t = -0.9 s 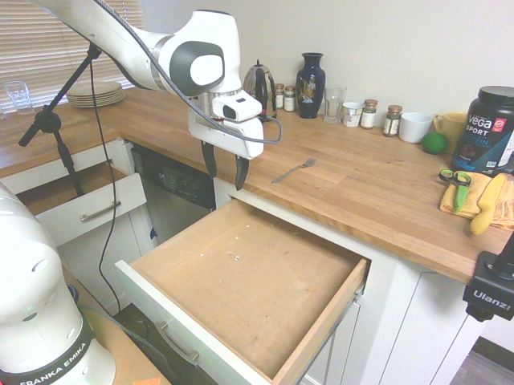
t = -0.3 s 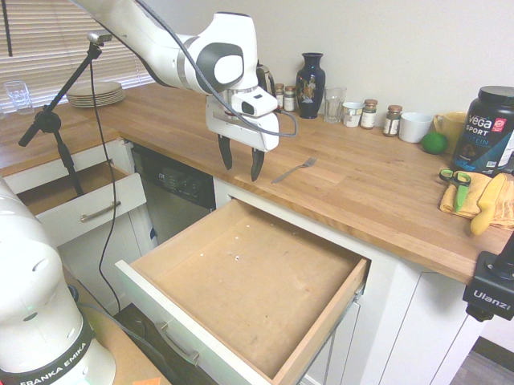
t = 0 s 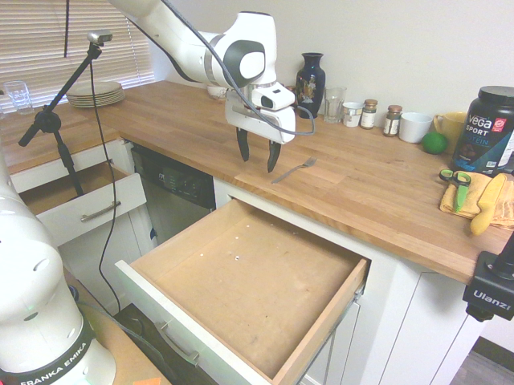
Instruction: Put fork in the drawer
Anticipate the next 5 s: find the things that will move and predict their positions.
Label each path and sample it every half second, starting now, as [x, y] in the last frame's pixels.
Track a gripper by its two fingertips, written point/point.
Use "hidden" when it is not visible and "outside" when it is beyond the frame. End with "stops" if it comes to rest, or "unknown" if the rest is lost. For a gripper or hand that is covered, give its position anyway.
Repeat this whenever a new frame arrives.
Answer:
metal fork: [296, 168] [296, 168] [296, 168] [296, 168] [296, 168] [296, 168] [295, 168] [294, 167] [294, 165] [291, 158] [288, 149]
gripper: [270, 170]/[248, 160] [291, 164]/[269, 155] [301, 168]/[280, 158] [309, 170]/[288, 160] [312, 170]/[292, 161] [312, 171]/[292, 161] [307, 169]/[295, 163] [300, 165]/[297, 163] [298, 164]/[298, 164] [299, 154]/[299, 154] [291, 146]/[291, 146]

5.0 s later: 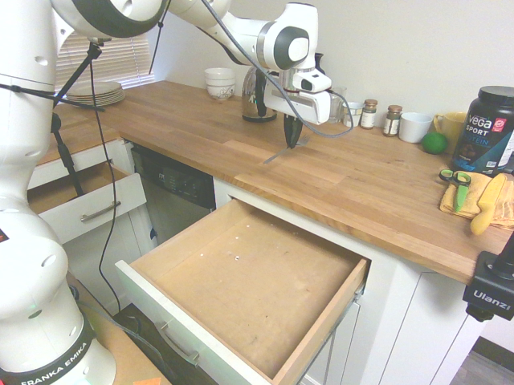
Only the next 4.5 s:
metal fork: [288, 149] [261, 178] [250, 205] [248, 230] [247, 256] [253, 265] [258, 267] [259, 266] [258, 272] [258, 274]
gripper: [291, 146]/[291, 146] [269, 172]/[269, 172] [239, 215]/[239, 215] [243, 234]/[243, 234] [253, 254]/[253, 254] [262, 261]/[262, 261] [264, 262]/[264, 262] [264, 262]/[264, 262] [260, 265]/[256, 262] [260, 270]/[248, 260]

